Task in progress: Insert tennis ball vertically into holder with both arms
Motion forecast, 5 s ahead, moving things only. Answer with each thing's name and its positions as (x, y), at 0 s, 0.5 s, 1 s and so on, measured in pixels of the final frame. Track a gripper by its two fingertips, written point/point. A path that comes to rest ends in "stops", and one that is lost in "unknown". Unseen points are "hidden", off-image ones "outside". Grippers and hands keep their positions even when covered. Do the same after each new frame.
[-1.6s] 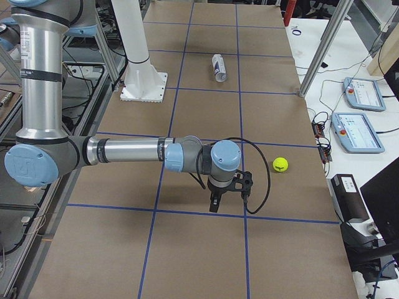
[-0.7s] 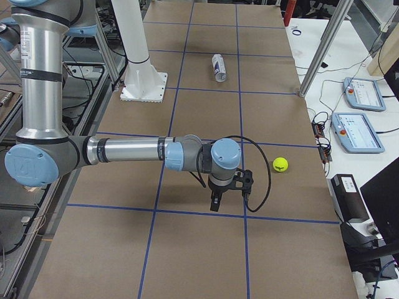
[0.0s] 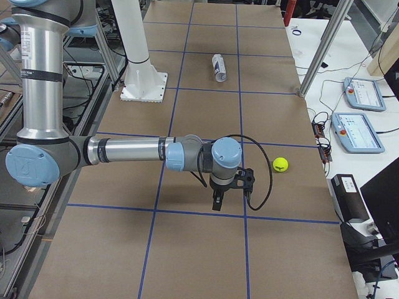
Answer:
robot's left gripper: outside (243, 16)/(235, 19) (238, 35)/(227, 41) (227, 59)/(214, 65) (226, 65)/(213, 71) (226, 66)/(213, 71) (226, 68)/(214, 72) (226, 70)/(213, 73) (225, 71)/(212, 74) (226, 74)/(213, 78) (226, 74)/(213, 78)

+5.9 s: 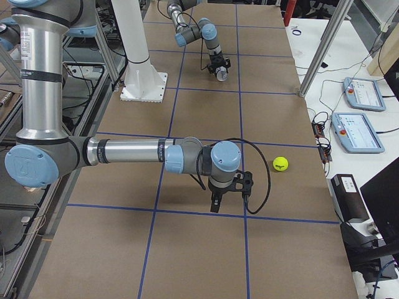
clear tennis ball can: (220, 67) (226, 62) (232, 58) (240, 56) (238, 62) (235, 69) (234, 70) stops
robot's left gripper: (226, 73)/(216, 76) (234, 59)/(225, 67) (241, 44)/(234, 50) (246, 34)/(241, 39) (244, 44)/(239, 49) (239, 54)/(233, 59) (238, 55)/(233, 61) (238, 56)/(233, 61) (238, 57)/(233, 63) (240, 53)/(234, 61) (240, 48)/(233, 56)

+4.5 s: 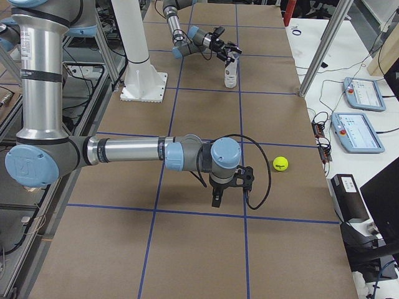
robot's left gripper: (240, 53)/(234, 61) (240, 48)/(233, 55) (237, 36)/(229, 43) (230, 34)/(223, 40) (224, 45)/(218, 51) (223, 56)/(218, 62) (223, 59)/(218, 65) stops
robot's right gripper: (219, 180)/(216, 202) (219, 180)/(216, 201) (220, 179)/(217, 201) (221, 179)/(218, 200) (222, 178)/(219, 200) (225, 175)/(223, 196) (229, 161)/(227, 181) (227, 145)/(225, 162) (224, 143)/(223, 159) (221, 146)/(220, 162) (217, 148)/(216, 163)

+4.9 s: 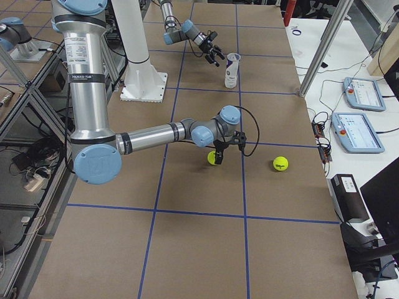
yellow tennis ball: (214, 158) (214, 158) (220, 145) (227, 132) (233, 118) (237, 108) (239, 101) (240, 96) (241, 91) (241, 82) (241, 71)
robot's left gripper: (223, 60)/(218, 66) (223, 60)/(218, 66) (223, 60)/(218, 67) (222, 64)/(217, 71) (223, 68)/(218, 76) (224, 69)/(219, 77) (227, 69)/(222, 77) (230, 69)/(224, 77) (233, 70)/(228, 79) stops
robot's right gripper: (217, 148)/(217, 163) (214, 151)/(214, 165) (215, 150)/(215, 161) (221, 136)/(221, 147) (232, 114)/(232, 124) (236, 102)/(236, 112) (239, 94)/(238, 104) (239, 90)/(239, 100) (239, 88)/(239, 98) (241, 80)/(241, 91) (240, 64)/(240, 74)

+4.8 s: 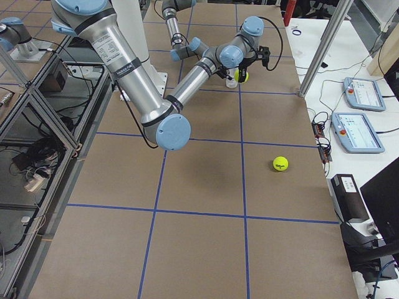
yellow tennis ball: (241, 76) (242, 63) (242, 50) (241, 47) (240, 49) (238, 55) (236, 60) (234, 75) (233, 81) stops
robot's right gripper: (240, 71)/(240, 82) (240, 55)/(240, 66) (241, 45)/(241, 55) (241, 43)/(241, 52) (238, 43)/(238, 53) (236, 46)/(236, 55) (237, 47)/(237, 57) (239, 43)/(239, 55) (254, 54)/(254, 67) (270, 91)/(276, 104) (279, 128)/(289, 141)

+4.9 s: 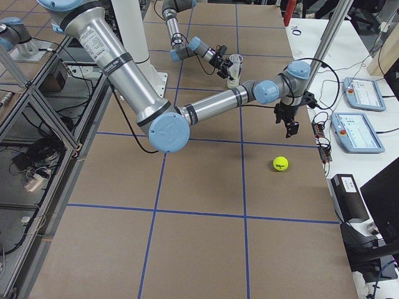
yellow tennis ball: (281, 164) (281, 164) (281, 164) (281, 164) (281, 164) (285, 156) (285, 137) (271, 85) (258, 48) (247, 46) (241, 49)
robot's right gripper: (278, 125)/(288, 138) (280, 149)/(291, 161) (275, 156)/(286, 167) (274, 157)/(285, 168) (276, 157)/(287, 167) (281, 155)/(289, 162) (287, 125)/(294, 134) (275, 65)/(277, 75) (257, 42)/(258, 52) (246, 40)/(247, 49) (241, 45)/(241, 54)

